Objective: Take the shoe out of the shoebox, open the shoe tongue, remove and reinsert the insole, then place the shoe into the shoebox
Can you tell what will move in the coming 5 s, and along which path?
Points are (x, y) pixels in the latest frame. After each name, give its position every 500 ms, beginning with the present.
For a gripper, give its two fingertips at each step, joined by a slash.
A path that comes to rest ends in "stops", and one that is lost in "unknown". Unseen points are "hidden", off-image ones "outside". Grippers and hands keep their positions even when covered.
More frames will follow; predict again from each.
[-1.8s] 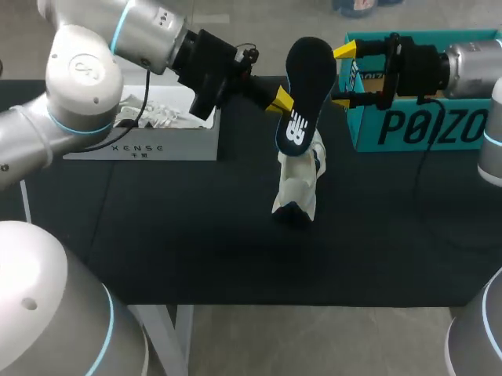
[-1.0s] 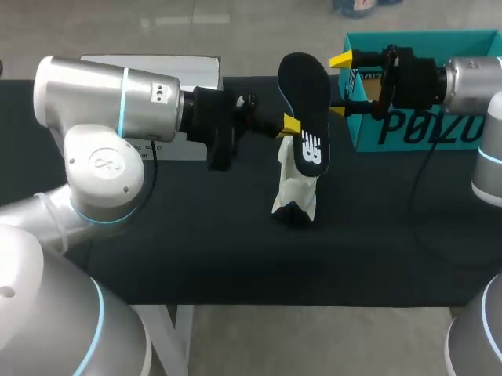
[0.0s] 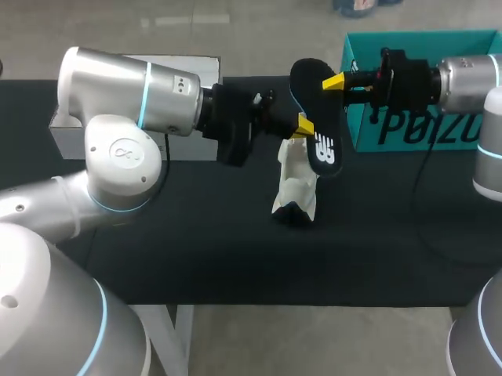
black insole: (319, 115) (319, 117) (318, 128) (313, 131) (308, 134) (305, 135) (311, 130) (316, 125) (326, 111) (329, 105) (329, 105)
robot's left gripper: (312, 132)/(311, 132) (313, 129)/(305, 139) (306, 102)/(273, 130) (297, 91)/(254, 114) (310, 86)/(261, 97) (321, 82)/(270, 84) (326, 82)/(276, 82) (332, 72)/(283, 77) (310, 70)/(266, 85) (310, 66)/(277, 94) (312, 77)/(300, 104)
robot's right gripper: (322, 86)/(322, 94) (323, 94)/(323, 96) (321, 107)/(321, 109) (316, 110)/(316, 112) (308, 113)/(308, 115) (307, 114)/(307, 116) (308, 113)/(309, 115) (319, 103)/(319, 106) (332, 89)/(332, 91) (333, 82)/(332, 85) (333, 82)/(333, 84)

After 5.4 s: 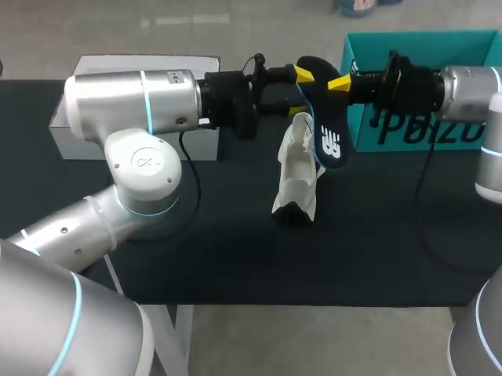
black insole: (325, 110) (321, 114) (322, 117) (319, 123) (317, 134) (316, 141) (316, 145) (316, 161) (317, 170) (310, 168) (301, 168)
robot's left gripper: (312, 80)/(306, 102) (317, 90)/(315, 98) (317, 100)/(317, 102) (314, 106)/(314, 108) (315, 117)/(315, 119) (310, 122)/(310, 124) (311, 123)/(310, 125) (308, 146)/(308, 148) (307, 154)/(306, 156) (301, 162)/(300, 164) (297, 159)/(295, 161)
robot's right gripper: (328, 87)/(328, 90) (322, 91)/(322, 93) (327, 91)/(326, 100) (345, 98)/(355, 128) (401, 110)/(413, 135) (430, 101)/(445, 126) stops

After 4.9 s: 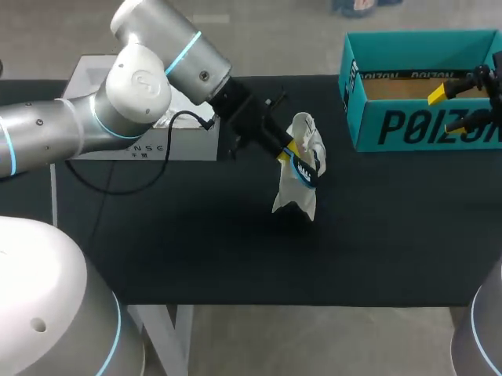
black insole: (302, 167) (298, 171) (294, 176) (292, 179) (291, 182) (295, 179) (297, 172) (297, 170) (298, 169) (301, 165) (304, 164)
robot's left gripper: (296, 159)/(295, 161) (296, 167)/(294, 168) (293, 169)/(291, 171) (292, 170)/(291, 171) (293, 175)/(292, 177) (295, 174)/(293, 175) (295, 168)/(293, 170) (300, 166)/(294, 173) (295, 172)/(293, 174) (299, 167)/(298, 169) (304, 163)/(299, 170)

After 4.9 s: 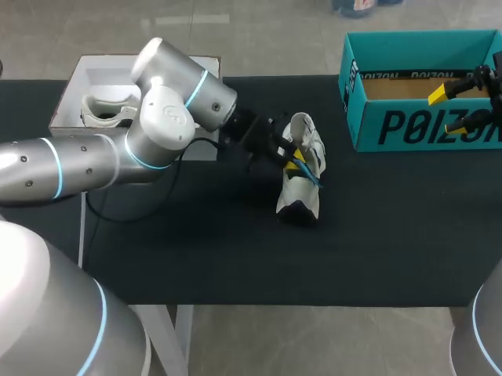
robot's left gripper: (303, 165)/(300, 168) (301, 168)/(296, 175) (300, 168)/(299, 169) (308, 159)/(300, 172) (300, 170)/(299, 171) (305, 169)/(303, 172) (304, 169)/(299, 176) (298, 168)/(297, 169) (307, 163)/(298, 176) (299, 176)/(298, 177) (306, 177)/(304, 180)

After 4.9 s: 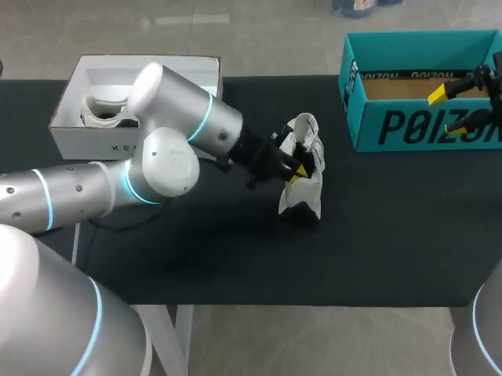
robot's left gripper: (305, 178)/(304, 179) (307, 156)/(292, 177) (304, 157)/(291, 166) (297, 171)/(297, 171) (295, 182)/(295, 182) (293, 172)/(293, 172) (289, 187)/(289, 187) (299, 195)/(299, 195) (300, 190)/(300, 190) (300, 174)/(300, 174) (298, 194)/(298, 194)

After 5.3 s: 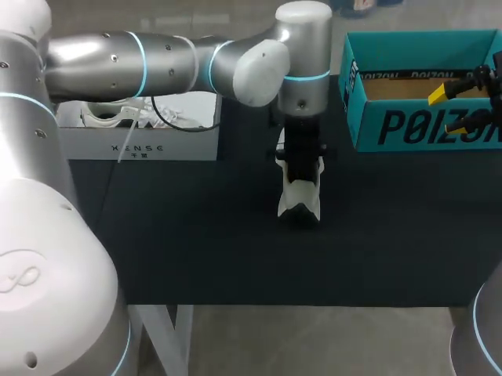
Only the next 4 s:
robot's left gripper: (302, 193)/(302, 193) (300, 199)/(300, 199) (303, 179)/(303, 179) (303, 169)/(298, 169) (310, 166)/(278, 166) (315, 157)/(278, 159) (317, 157)/(280, 159) (314, 153)/(278, 155) (314, 129)/(279, 135)

